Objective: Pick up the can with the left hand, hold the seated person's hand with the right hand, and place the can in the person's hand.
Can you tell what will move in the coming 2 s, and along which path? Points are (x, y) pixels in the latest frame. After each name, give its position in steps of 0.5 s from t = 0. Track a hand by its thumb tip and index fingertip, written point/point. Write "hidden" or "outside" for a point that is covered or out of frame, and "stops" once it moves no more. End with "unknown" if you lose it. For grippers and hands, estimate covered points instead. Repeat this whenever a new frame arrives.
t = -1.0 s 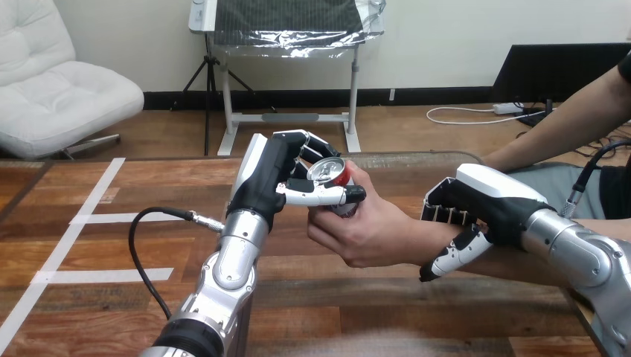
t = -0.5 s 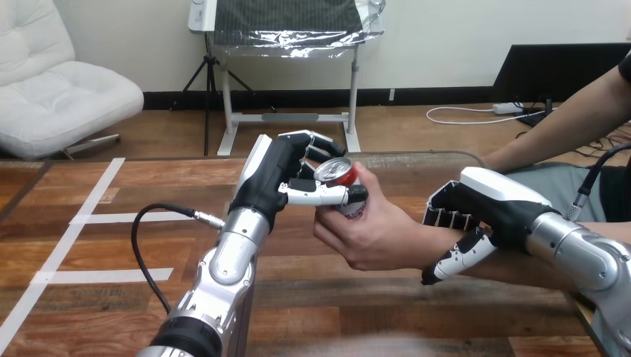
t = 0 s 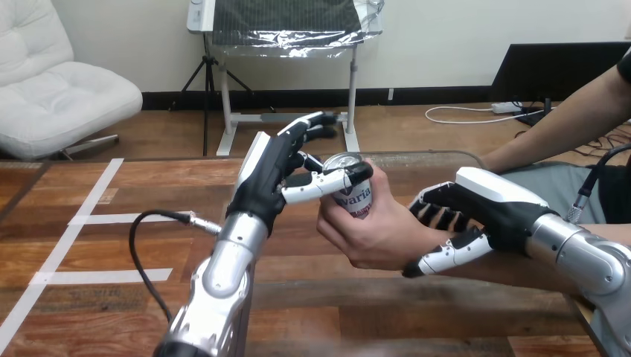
left robot hand: (370, 170)/(334, 118) (350, 177)/(324, 130) (330, 184)/(313, 142) (307, 192)/(300, 153) (276, 207)/(274, 163)
right robot hand: (406, 272)/(412, 211) (407, 252)/(410, 197) (407, 233)/(407, 182) (407, 216)/(404, 169) (407, 212)/(398, 161)

